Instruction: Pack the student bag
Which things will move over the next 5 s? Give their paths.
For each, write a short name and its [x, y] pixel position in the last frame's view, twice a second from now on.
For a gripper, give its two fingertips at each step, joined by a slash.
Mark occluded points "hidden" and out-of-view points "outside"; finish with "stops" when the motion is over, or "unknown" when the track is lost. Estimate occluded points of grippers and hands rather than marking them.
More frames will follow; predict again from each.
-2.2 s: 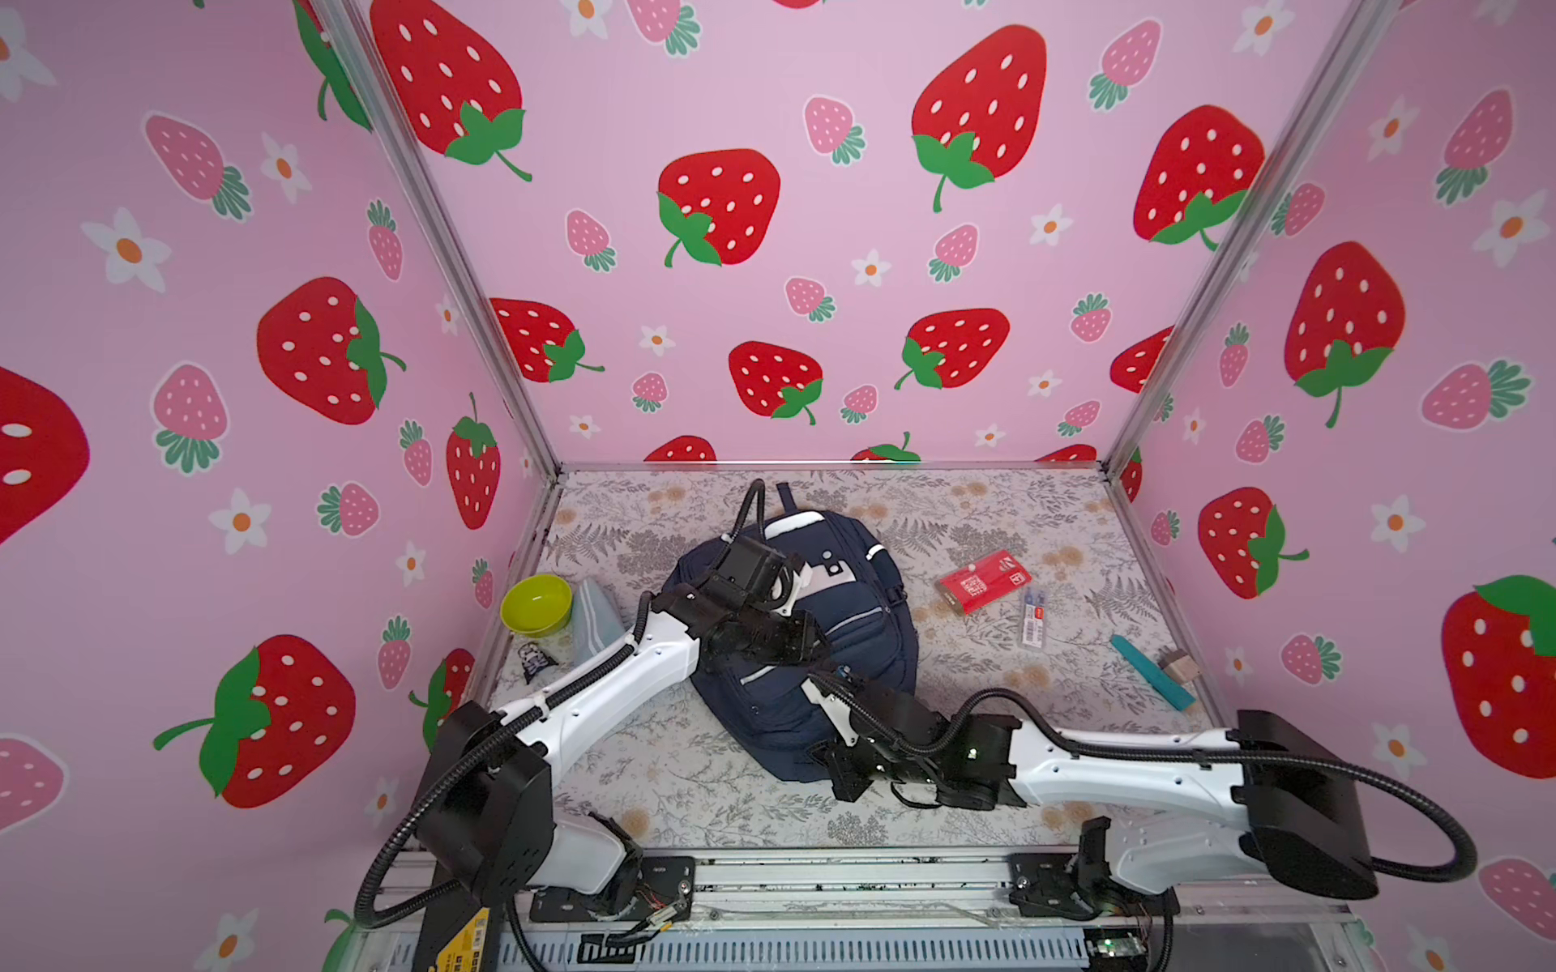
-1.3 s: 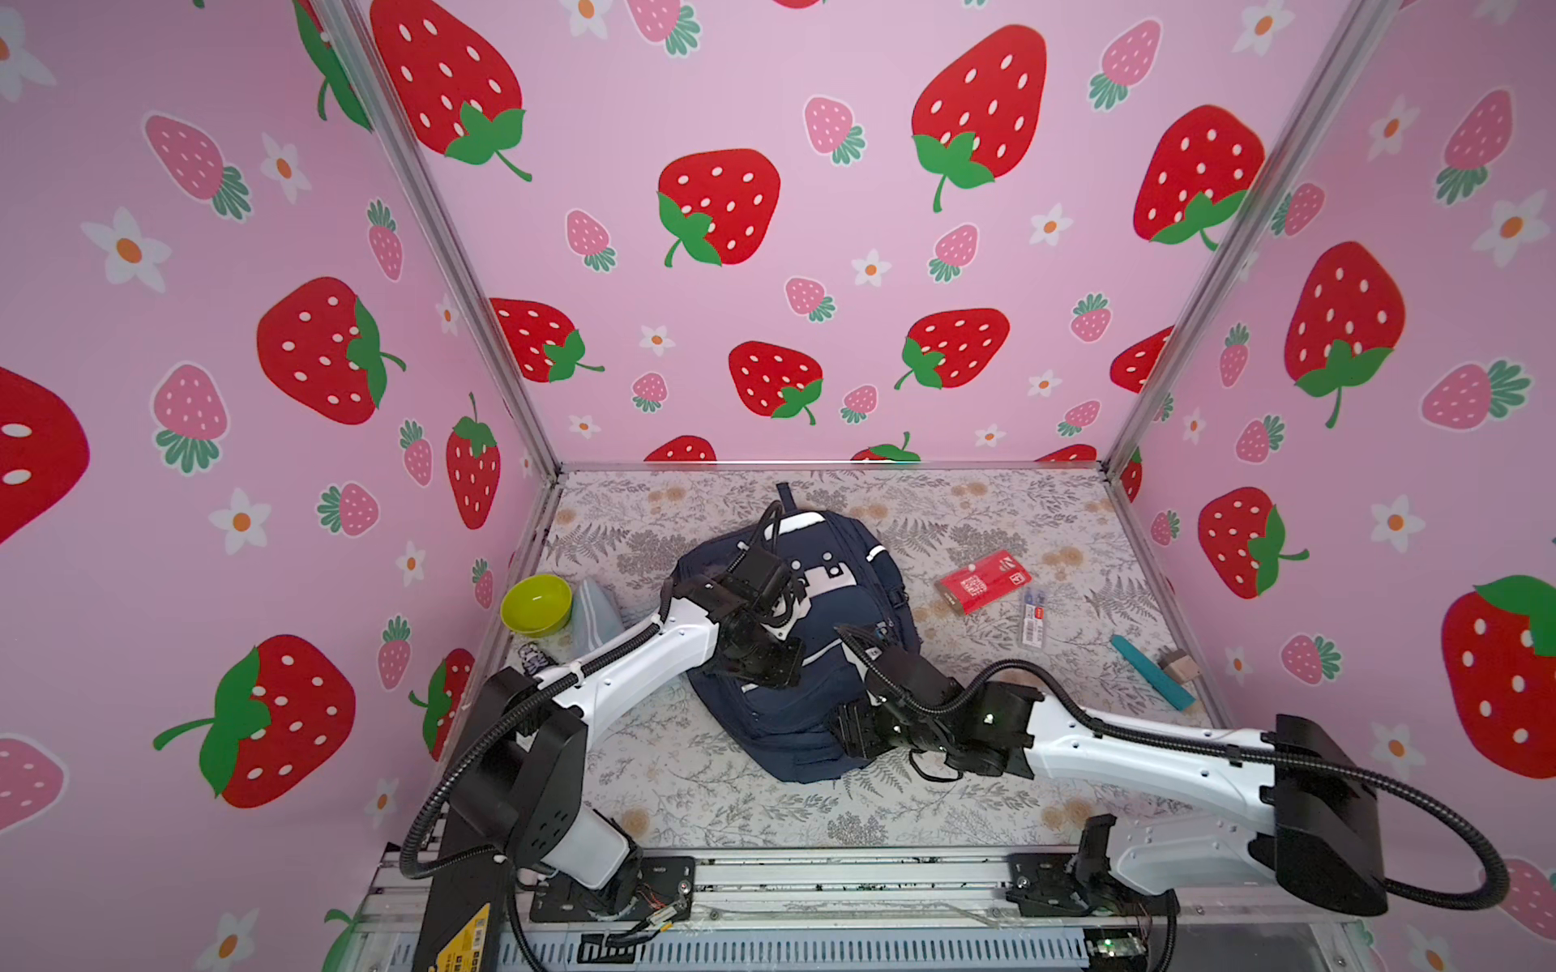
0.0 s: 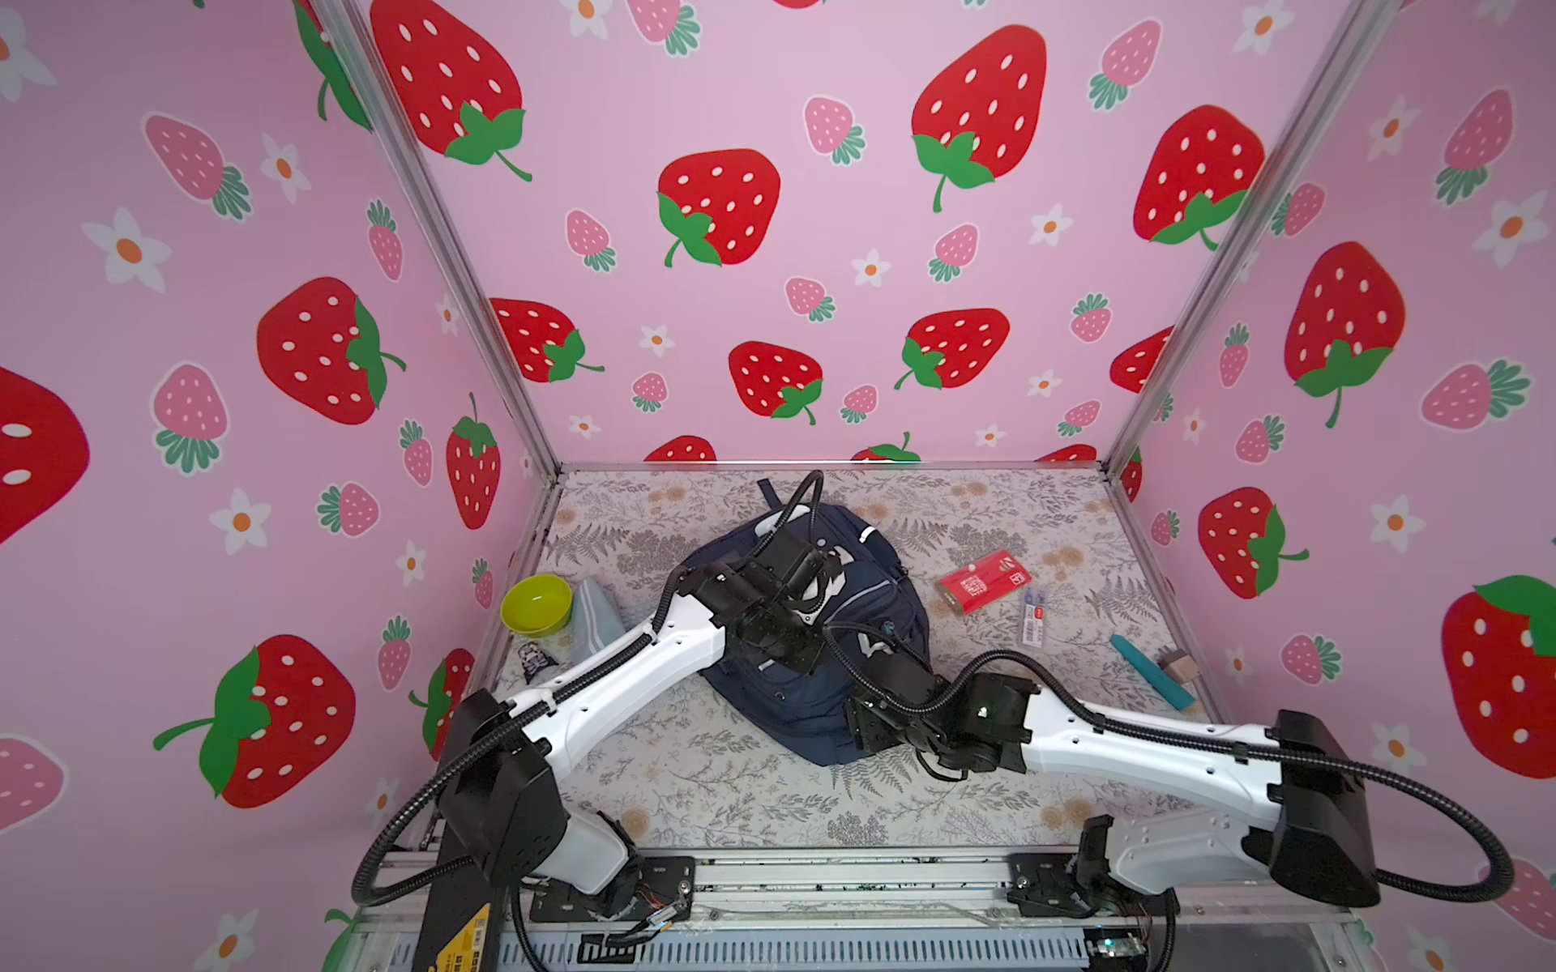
light blue fabric pouch: [596, 642] [596, 642] [596, 642] [596, 642] [596, 642] [596, 642] [596, 642] [596, 642] [596, 642] [600, 647] [637, 649]
robot's left gripper: [820, 652]/[821, 653] [831, 653]/[832, 654] [832, 649]/[833, 650] [833, 647]/[834, 647] [834, 637]/[835, 637] [850, 613]/[851, 612] [856, 631]/[857, 631] [834, 657]/[838, 657] [674, 606]/[717, 601] [615, 650]/[650, 641] [638, 650]/[639, 650]
robot's right gripper: [845, 708]/[886, 700] [855, 679]/[882, 677] [864, 678]/[885, 676] [882, 687]/[883, 687] [858, 710]/[860, 710] [817, 713]/[818, 713] [875, 653]/[915, 652] [886, 607]/[920, 612] [860, 619]/[893, 617] [847, 639]/[878, 633] [853, 638]/[882, 633]

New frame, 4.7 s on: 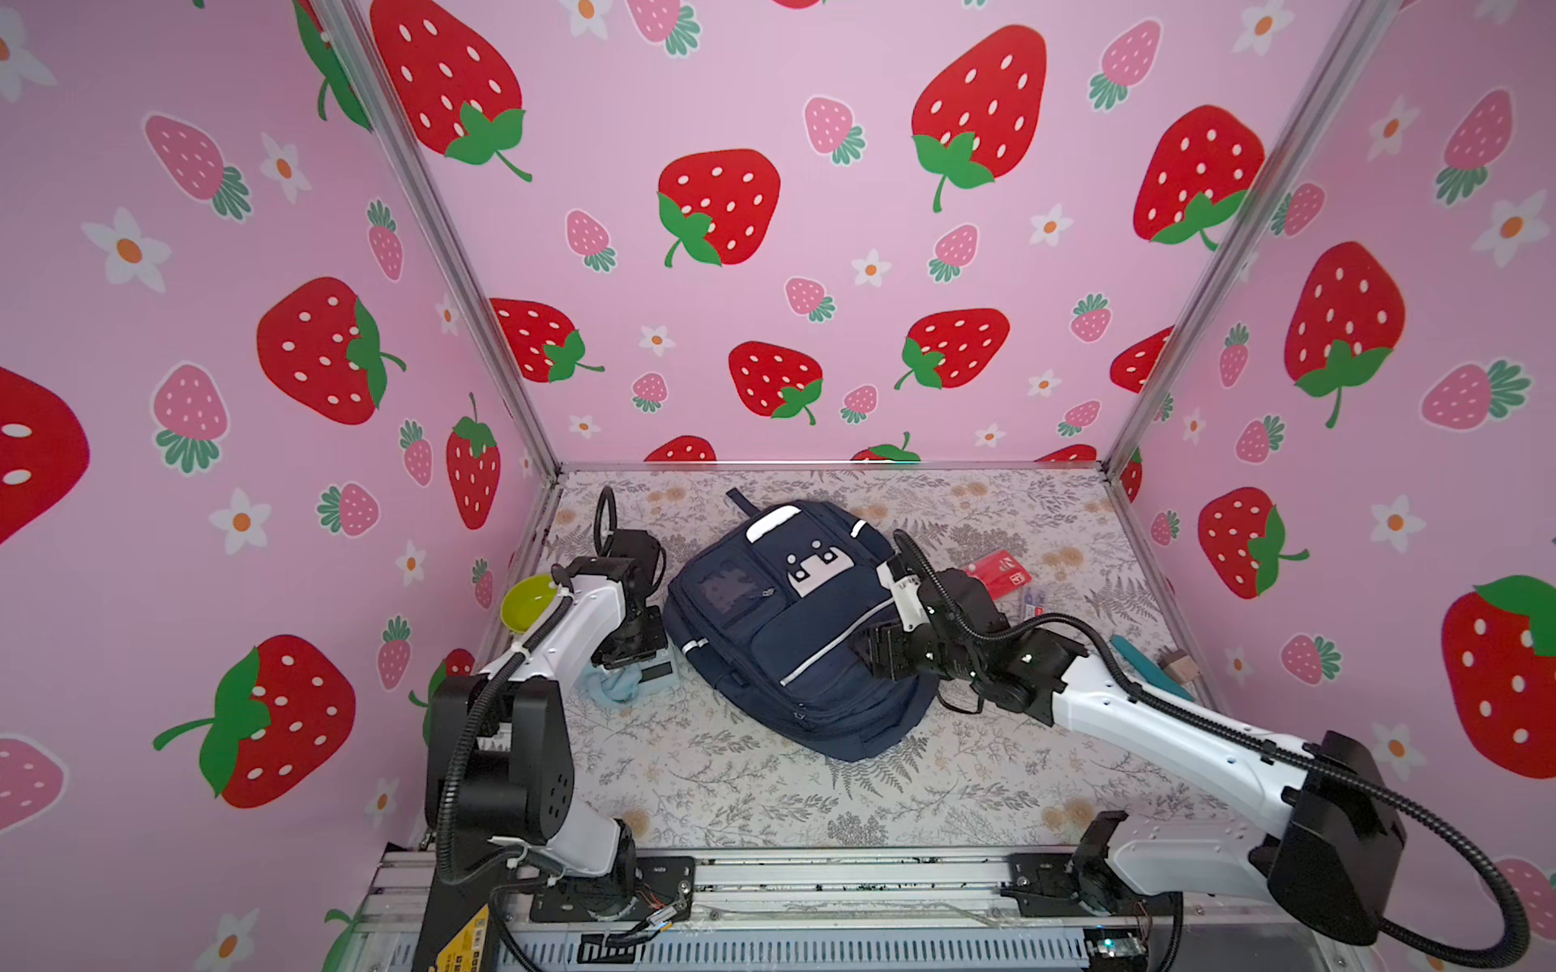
navy blue backpack: [805, 627] [805, 627] [805, 627] [805, 627] [805, 627] [805, 627] [805, 627] [836, 652] [814, 660] [815, 660] [841, 658]
light blue fabric pouch: [603, 651] [666, 646] [861, 666] [872, 676] [883, 686] [977, 623] [991, 635] [928, 648] hidden hidden hidden
robot's left gripper: [626, 660]/[639, 656] [682, 621]/[682, 621] [852, 657]/[852, 658] [877, 669]/[878, 669] [877, 679]/[877, 679] [852, 631]/[884, 652] [866, 647]/[868, 648] [851, 620]/[852, 621] [851, 615]/[852, 615] [864, 603]/[865, 604] [896, 594]/[897, 595]
robot's right gripper: [848, 640]/[878, 635] [853, 620]/[882, 617] [848, 582]/[882, 584] [881, 618]/[915, 629] [870, 650]/[873, 651] [987, 601]/[987, 601] [1006, 632]/[1006, 632] [937, 634]/[937, 634] [841, 641]/[841, 641] [853, 676]/[853, 676] [899, 657]/[918, 672]

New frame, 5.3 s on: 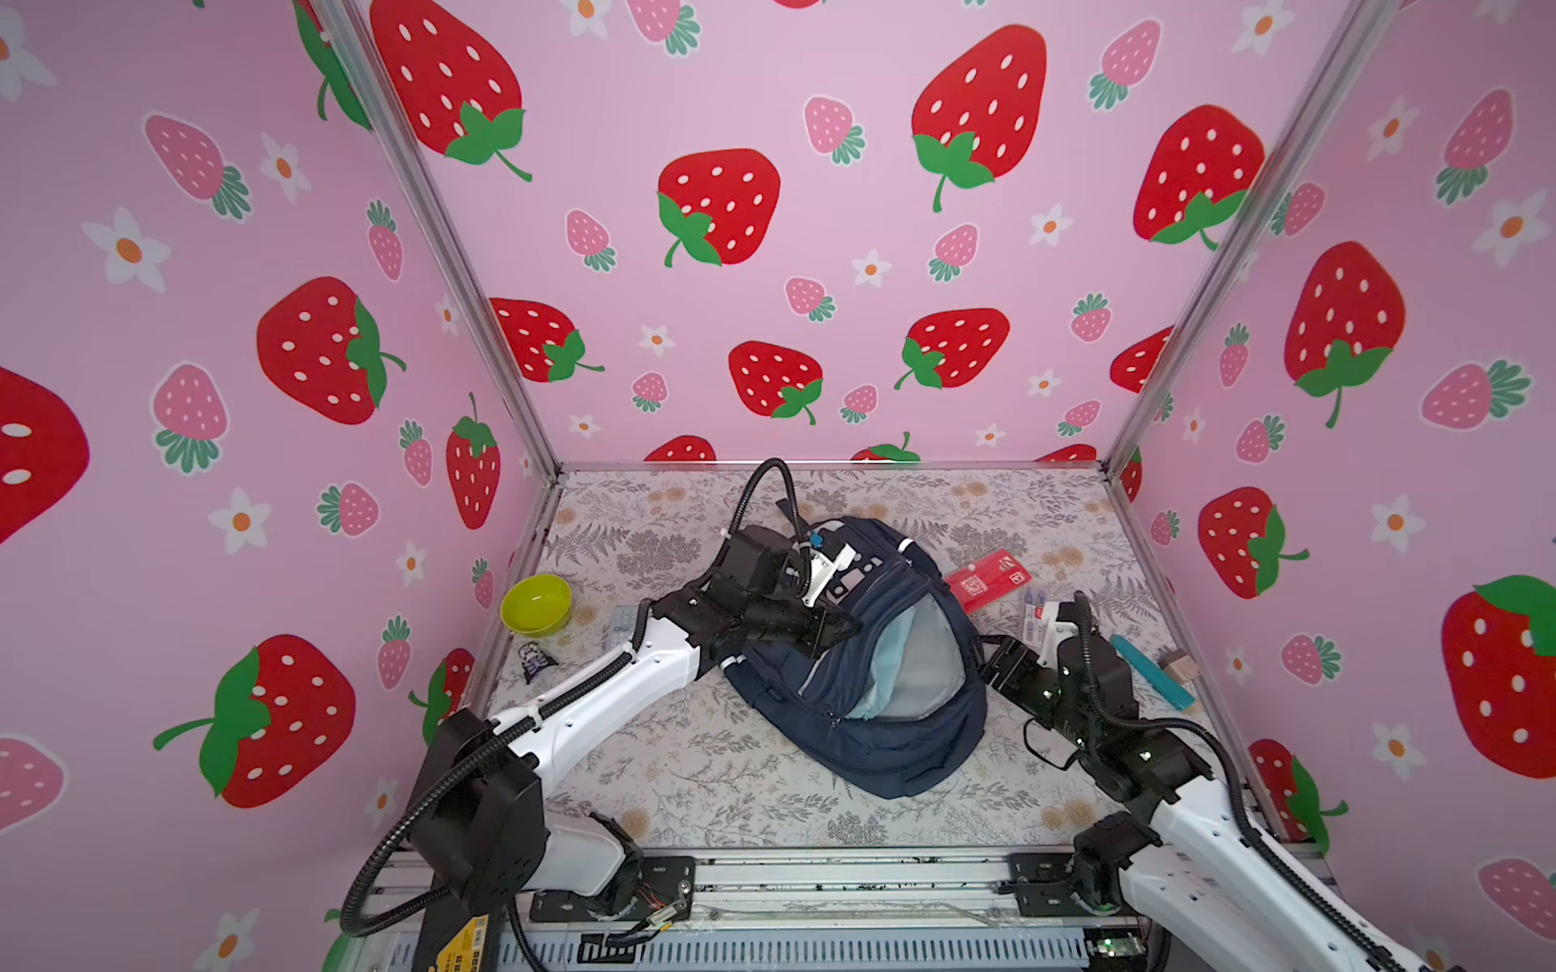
pale blue calculator: [630, 654] [630, 654] [630, 658] [632, 659] [642, 655] [645, 652] [663, 635] [741, 637] [787, 643] [810, 628] [905, 608]
robot's left gripper: [859, 624]/[860, 625] [719, 602]/[767, 607] [605, 636]/[663, 620] [607, 652]/[662, 636] [622, 645]/[666, 631] [623, 641]/[673, 631] [634, 634]/[678, 621] [729, 597]/[769, 582] [771, 614]/[811, 598] [770, 606]/[817, 589] [802, 568]/[850, 581]
robot's right gripper: [968, 640]/[991, 661] [969, 609]/[998, 624] [938, 619]/[969, 630] [936, 620]/[967, 631] [935, 620]/[964, 630] [933, 620]/[960, 630] [912, 635]/[939, 640] [786, 635]/[814, 625] [796, 619]/[814, 614] [801, 615]/[808, 613] [923, 579]/[930, 580]

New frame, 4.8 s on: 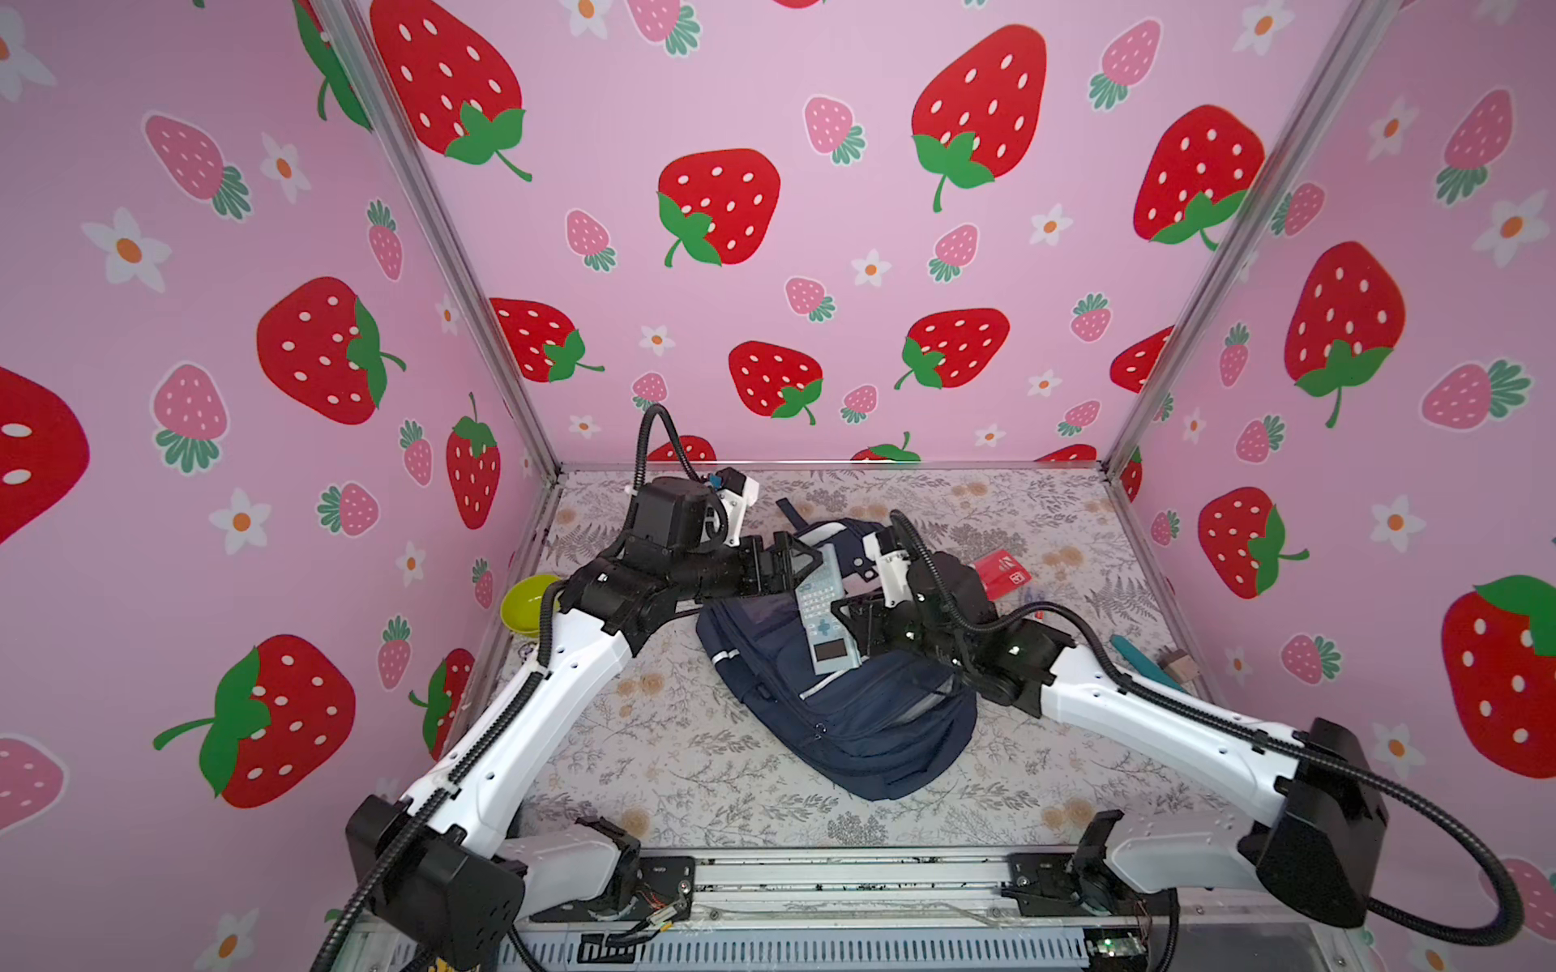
navy blue backpack: [839, 654] [839, 654] [839, 654] [846, 654] [846, 654] [842, 649] [846, 649] [847, 641] [851, 622] stops
pale blue calculator: [827, 612] [995, 603] [979, 687] [936, 672] hidden hidden hidden hidden hidden hidden hidden
robot's left gripper: [773, 565]/[820, 559] [862, 632]/[909, 664] [892, 660]/[894, 662] [885, 635]/[887, 637] [893, 634]/[895, 635] [885, 619]/[903, 630] [792, 635]/[827, 638] [812, 677]/[832, 671] [822, 633]/[825, 632] [836, 621]/[838, 619] [841, 621]/[843, 619]
robot's right gripper: [836, 603]/[843, 603] [1009, 593]/[1017, 596] [994, 683]/[1000, 687] [950, 659]/[954, 663] [871, 651]/[876, 655] [913, 644]/[937, 660] [956, 697]/[981, 705] [867, 738]/[897, 732] [855, 689]/[873, 687] [833, 690]/[862, 688] [842, 677]/[866, 679]

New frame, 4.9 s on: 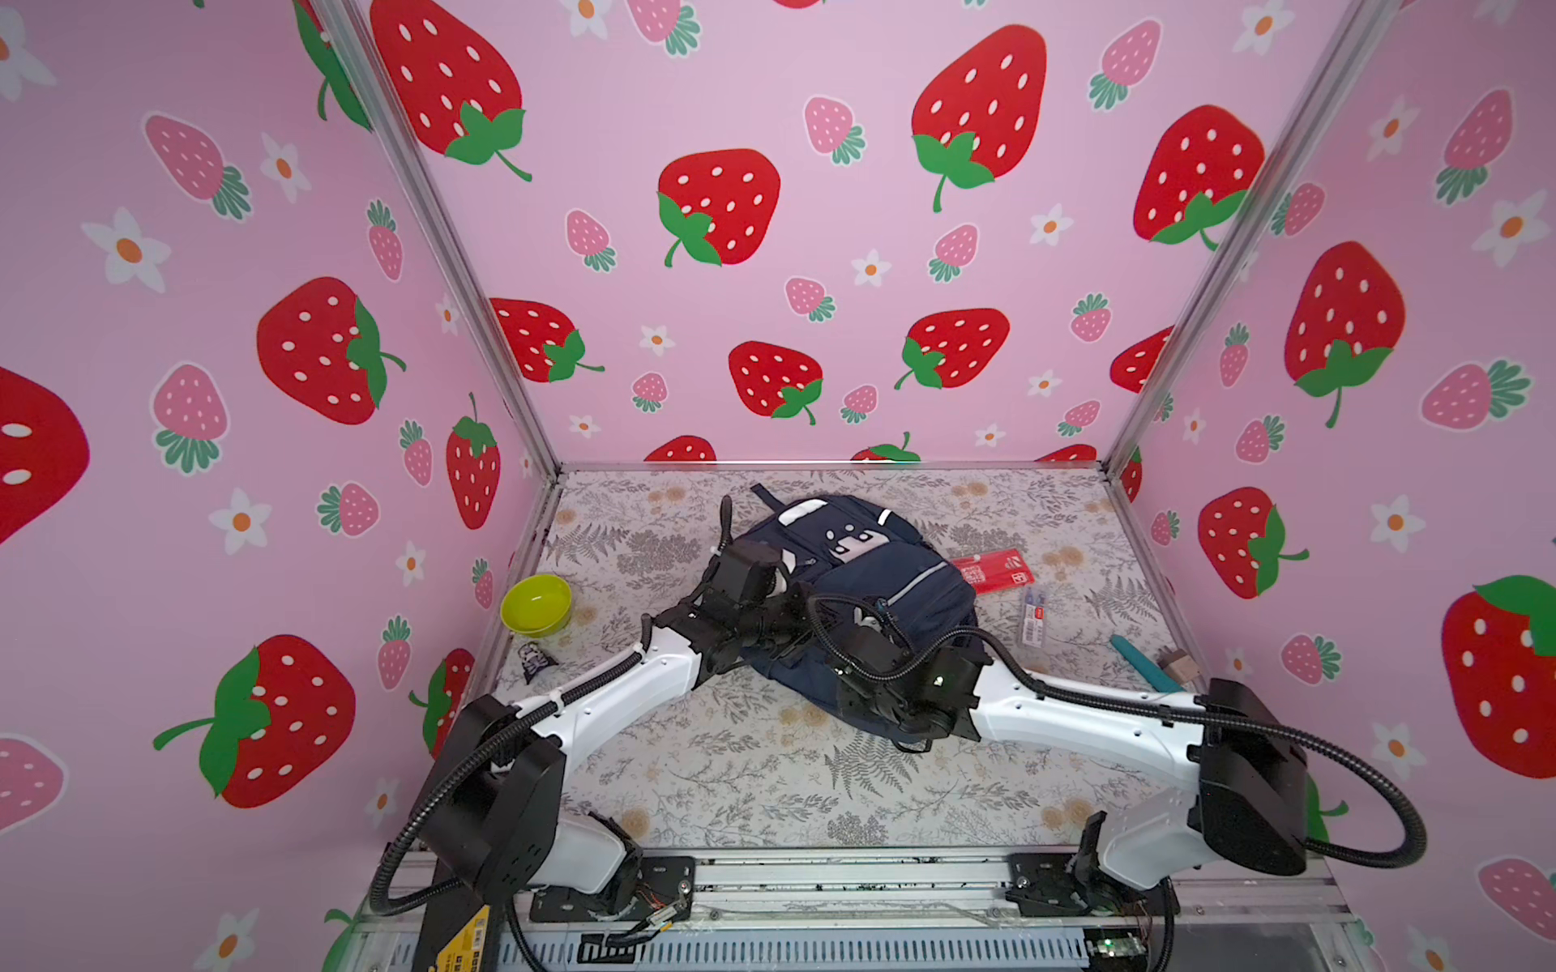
navy blue backpack: [851, 615] [851, 615] [851, 614] [851, 614] [846, 618] [813, 627] [805, 630] [805, 631] [808, 630] [816, 629] [821, 631]
robot's left gripper: [840, 620]/[842, 618] [842, 623]/[845, 622] [844, 624]/[846, 622] [840, 624]/[842, 622] [819, 628]/[822, 626] [749, 614]/[752, 611] [721, 660]/[743, 639] [760, 697]/[779, 676] [755, 669]/[756, 668] [736, 663]/[753, 645] [802, 702]/[829, 679]
robot's right gripper: [841, 676]/[866, 678] [860, 679]/[865, 679] [861, 677]/[871, 678] [868, 678]/[869, 678] [921, 685]/[923, 685] [883, 687]/[884, 687] [822, 707]/[823, 707] [816, 716]/[817, 716] [847, 698]/[849, 698] [899, 681]/[900, 681] [889, 689]/[890, 689]

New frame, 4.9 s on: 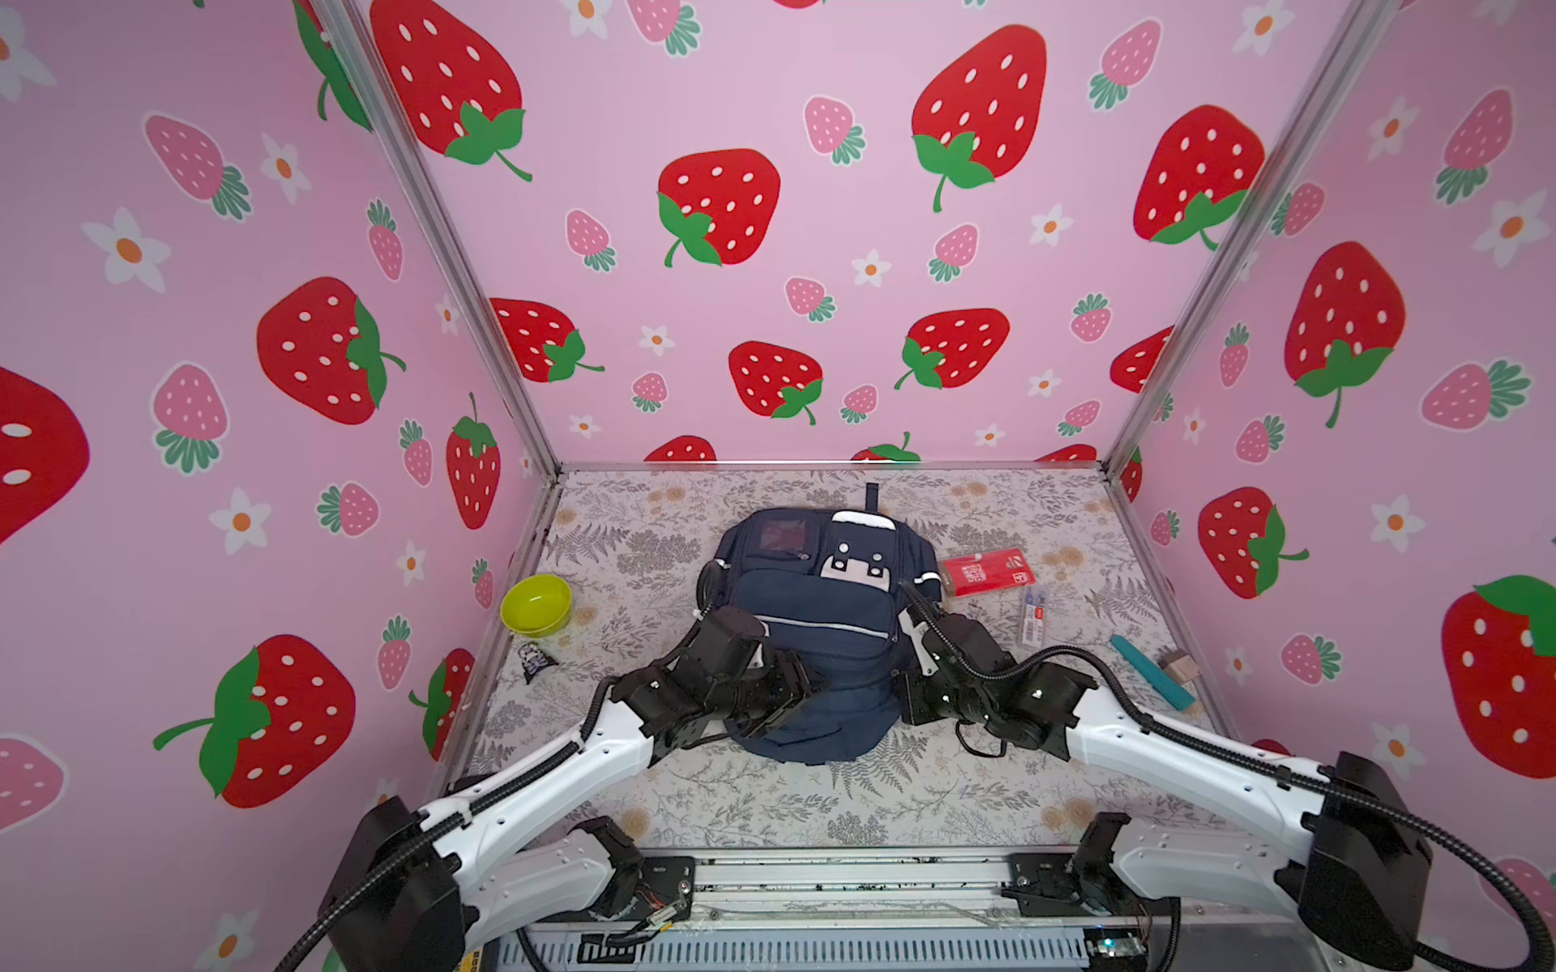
robot's left gripper: [801, 704]/[827, 681] [808, 665]/[810, 664] [793, 667]/[794, 666] [792, 669]/[793, 668] [795, 678]/[808, 667] [786, 625]/[815, 610] [779, 641]/[805, 623] [769, 641]/[771, 638] [761, 643]/[778, 621] [783, 671]/[818, 648] [798, 648]/[810, 637]
robot's right gripper: [891, 687]/[892, 687] [889, 688]/[890, 688] [923, 646]/[925, 646] [927, 630]/[929, 630] [924, 614]/[940, 614] [886, 627]/[917, 620] [871, 633]/[898, 629] [867, 637]/[893, 633] [865, 655]/[887, 649] stops

